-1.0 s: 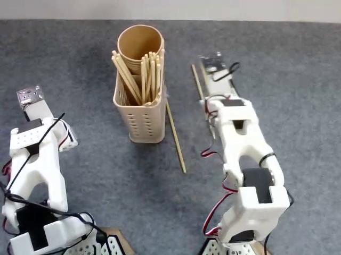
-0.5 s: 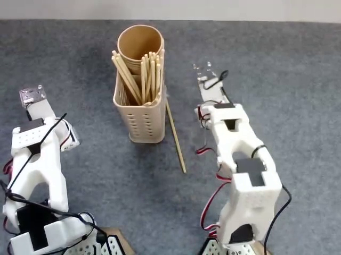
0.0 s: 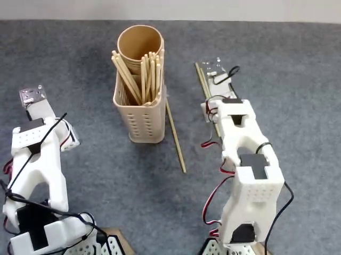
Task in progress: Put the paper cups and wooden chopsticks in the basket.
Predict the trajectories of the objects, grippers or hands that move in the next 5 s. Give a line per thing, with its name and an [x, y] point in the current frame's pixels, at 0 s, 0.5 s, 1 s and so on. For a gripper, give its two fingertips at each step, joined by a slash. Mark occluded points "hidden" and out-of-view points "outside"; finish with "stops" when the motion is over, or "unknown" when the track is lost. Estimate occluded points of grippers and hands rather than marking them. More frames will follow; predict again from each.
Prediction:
wooden chopstick: [208, 100] [207, 48] [188, 44] [158, 72] [127, 100] [127, 100] [127, 100] [126, 100] [126, 100] [126, 100] [137, 99]
wooden chopstick: [212, 104] [211, 49] [191, 42] [158, 66] [125, 89] [125, 89] [125, 89] [125, 89] [125, 89] [125, 89] [133, 90]
wooden chopstick: [175, 134] [175, 134] hidden hidden hidden hidden hidden [175, 134] [175, 134] [181, 133] [204, 85]
right gripper: [211, 113]/[216, 112] [207, 59]/[213, 58] [187, 45]/[197, 41] [157, 57]/[172, 50] [127, 69]/[146, 58] [145, 100]/[161, 91] [163, 131]/[176, 124] [177, 154]/[187, 149] [176, 154]/[183, 150] [186, 154]/[191, 152] [203, 119]/[208, 118]

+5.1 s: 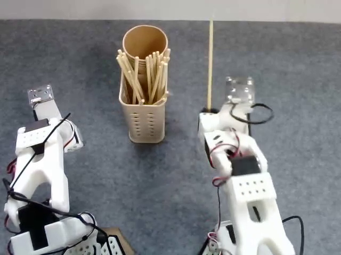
wooden chopstick: [140, 99] [140, 99] [140, 99] [134, 98] stops
wooden chopstick: [210, 73] [167, 31] [137, 43] [140, 48] [128, 61] [133, 74] [134, 74] [137, 85] [137, 88] stops
left gripper: [65, 132]/[60, 133] [65, 132]/[60, 133] [65, 132]/[60, 133] [65, 132]/[60, 133] [64, 129]/[58, 131] [64, 109]/[58, 111] [91, 54]/[83, 55] [100, 42]/[93, 42] [63, 59]/[53, 62] [77, 133]/[70, 134] [82, 163]/[76, 163]
right gripper: [207, 110]/[212, 109] [163, 36]/[170, 36] [135, 47]/[142, 45] [139, 55]/[145, 53] [141, 56]/[156, 49] [155, 68]/[173, 63] [190, 136]/[202, 130] [197, 157]/[208, 151] [224, 149]/[233, 147] [230, 163]/[238, 162] [236, 172]/[242, 171]

